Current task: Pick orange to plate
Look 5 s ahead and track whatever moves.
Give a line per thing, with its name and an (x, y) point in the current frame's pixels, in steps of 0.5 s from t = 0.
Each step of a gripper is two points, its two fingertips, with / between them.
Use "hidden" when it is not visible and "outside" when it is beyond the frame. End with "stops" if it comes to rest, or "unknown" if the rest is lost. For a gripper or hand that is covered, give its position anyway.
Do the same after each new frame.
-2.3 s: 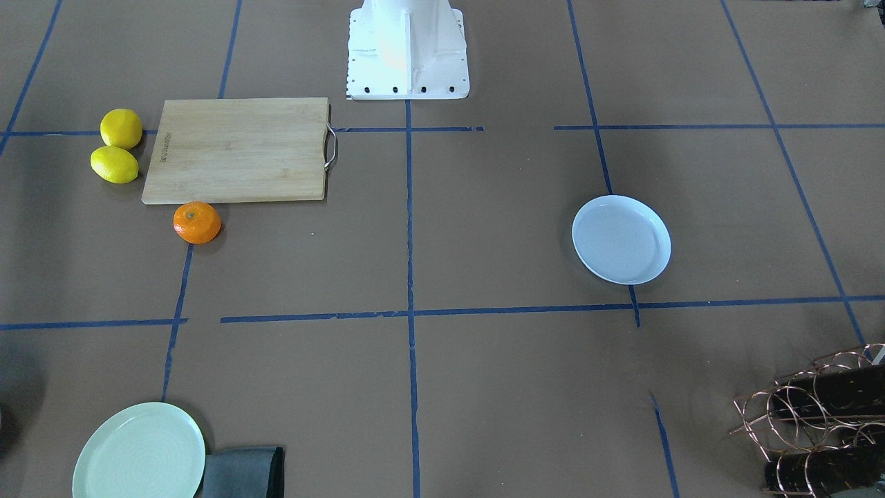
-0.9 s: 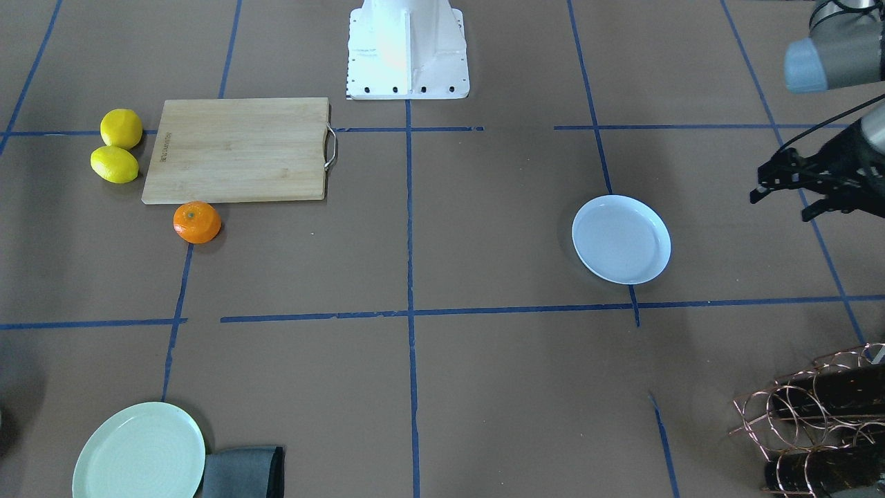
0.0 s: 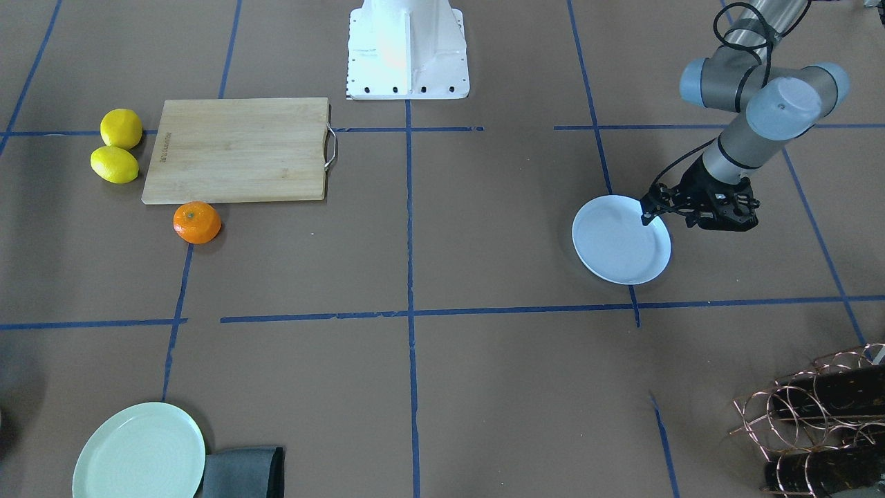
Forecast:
pale blue plate: (621, 239) (609, 233) (597, 226) (531, 224) (443, 224) (412, 225) (405, 227) stops
robot's left gripper: (685, 224)/(643, 222) (675, 229)/(646, 227) (651, 227)/(650, 227) (577, 223)/(575, 223) (470, 220)/(468, 220) (455, 219)/(453, 219) (459, 218)/(444, 217) (486, 220)/(447, 214) (494, 223)/(454, 218) stops
robot's right gripper: outside outside outside outside outside outside outside (85, 211)/(33, 225) (197, 218)/(147, 222) (221, 219)/(173, 221) (221, 222)/(172, 223)

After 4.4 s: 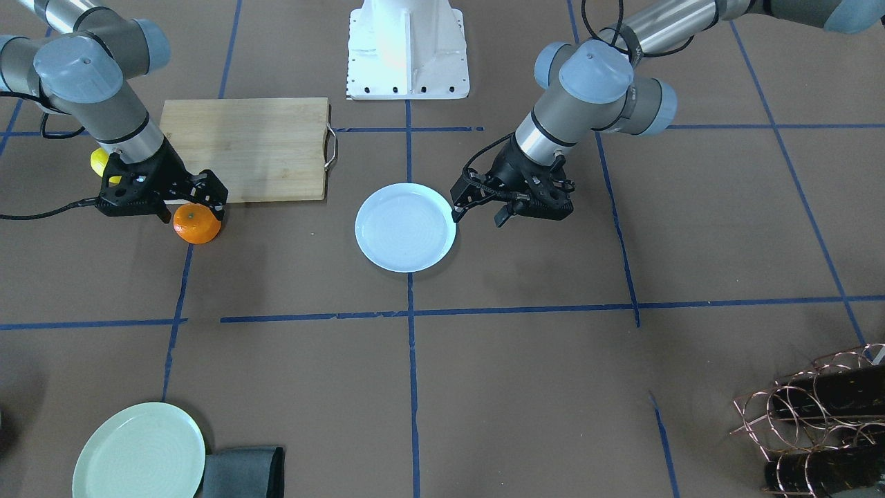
orange: (196, 223) (196, 223) (206, 222) (217, 222) (228, 221) (334, 206) (390, 207) (402, 216) stops
robot's left gripper: (494, 224)/(455, 219) (495, 224)/(456, 219) (496, 224)/(457, 219) (496, 224)/(457, 219) (498, 217)/(458, 211) (538, 197)/(499, 188) (572, 191)/(533, 181) stops
robot's right gripper: (221, 219)/(172, 221) (221, 222)/(172, 223) (223, 223)/(174, 224) (220, 226)/(179, 226) (254, 224)/(216, 225) (377, 206)/(339, 205) (424, 214)/(387, 210) (426, 226)/(389, 222) stops

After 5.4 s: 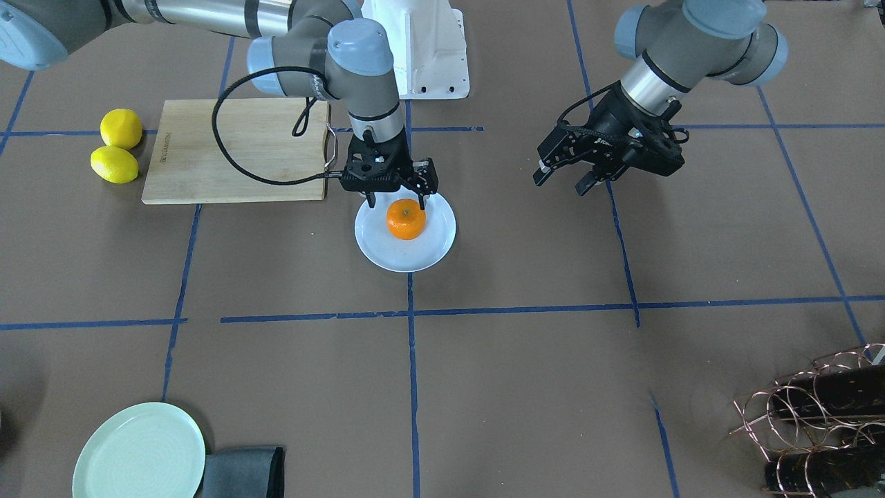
robot's left gripper: (576, 193)/(537, 183) (631, 205)/(589, 193) (786, 214)/(737, 196) outside/(880, 183) outside outside outside outside stops
robot's right gripper: (423, 213)/(376, 210) (322, 186)/(272, 187) (128, 201)/(72, 209) outside outside outside outside outside outside outside outside

